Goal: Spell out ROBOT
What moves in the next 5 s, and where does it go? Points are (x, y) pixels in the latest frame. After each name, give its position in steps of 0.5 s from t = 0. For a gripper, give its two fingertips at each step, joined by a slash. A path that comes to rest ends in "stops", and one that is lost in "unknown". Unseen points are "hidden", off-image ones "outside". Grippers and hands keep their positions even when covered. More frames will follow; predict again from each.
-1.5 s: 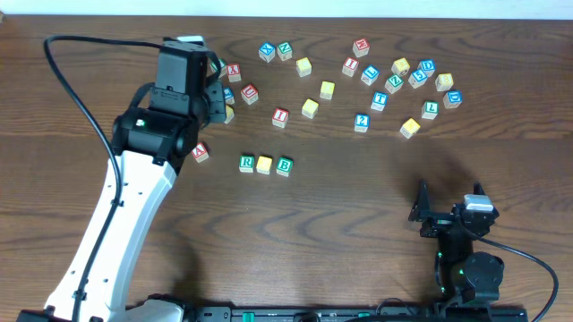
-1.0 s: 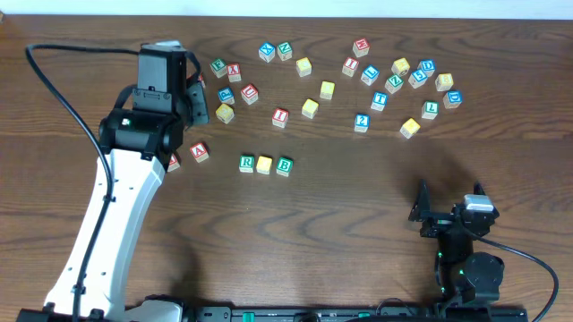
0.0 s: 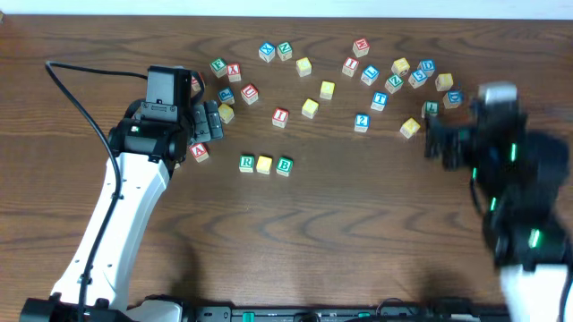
robot's right gripper: (427, 109)/(484, 101) (399, 47)/(448, 39) (348, 25)/(398, 5) (336, 47)/(376, 24) (330, 47)/(371, 24) (310, 46)/(345, 22) (315, 40)/(357, 23) (302, 27)/(350, 21) (306, 60)/(349, 59) (307, 60)/(349, 62) (311, 77)/(350, 80)

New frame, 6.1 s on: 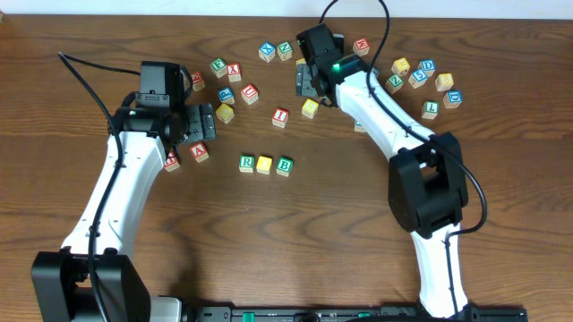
robot's right gripper: (309, 81)/(342, 83) (317, 86)/(348, 90) (312, 84)/(341, 87) (310, 85)/(339, 87) (312, 82)/(341, 84) (313, 89)/(342, 91) (322, 87)/(343, 89) (327, 88)/(338, 88) (322, 88)/(343, 89) (327, 88)/(338, 89) (329, 88)/(336, 89)

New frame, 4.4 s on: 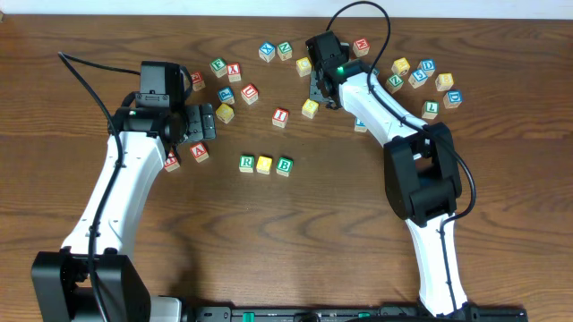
robot's right gripper: (326, 88)/(339, 89) (329, 88)/(337, 89) (329, 88)/(336, 89) (329, 88)/(337, 89) (330, 87)/(338, 88) (335, 63)/(343, 64) (352, 57)/(363, 58) (345, 100)/(354, 101) (338, 112)/(346, 114) (326, 141)/(334, 142) (323, 149)/(331, 150)

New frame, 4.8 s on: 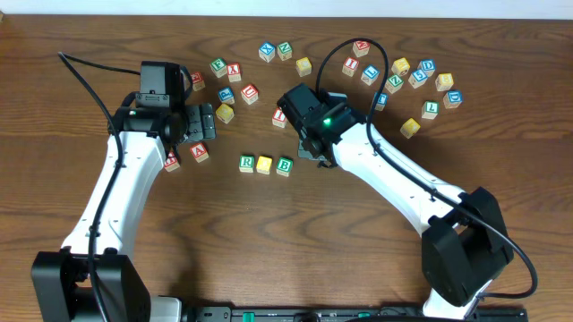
robot's right gripper: (324, 145)/(332, 146) (314, 156)/(322, 156) (309, 156)/(317, 156) (309, 159)/(316, 159) (307, 163)/(314, 163) (301, 166)/(308, 165) (302, 169)/(310, 168) stops

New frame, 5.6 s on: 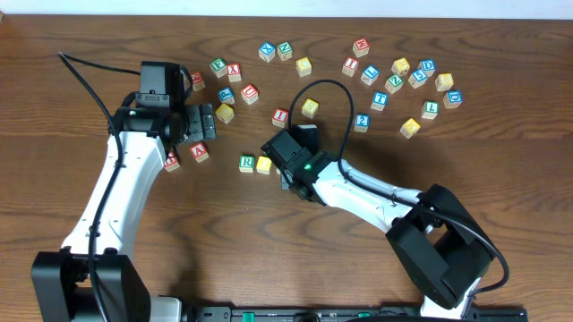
robot's right gripper: (298, 169)/(313, 169) (298, 169)/(312, 169) (298, 169)/(312, 169) (296, 164)/(311, 163) (298, 157)/(315, 156) (328, 128)/(347, 128) (370, 104)/(394, 110) (372, 81)/(397, 86) (381, 81)/(408, 84) (387, 67)/(411, 69) (388, 64)/(413, 68)

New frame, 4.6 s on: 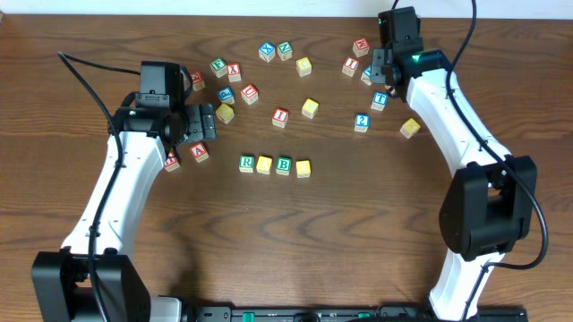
robot's right gripper: (383, 63)/(409, 65) (391, 64)/(416, 69) (379, 69)/(404, 72) (370, 78)/(393, 79) (373, 82)/(393, 85) (377, 82)/(397, 85) (377, 95)/(396, 99) (376, 98)/(394, 102) (367, 98)/(386, 101) (371, 97)/(389, 101) (372, 93)/(389, 97)

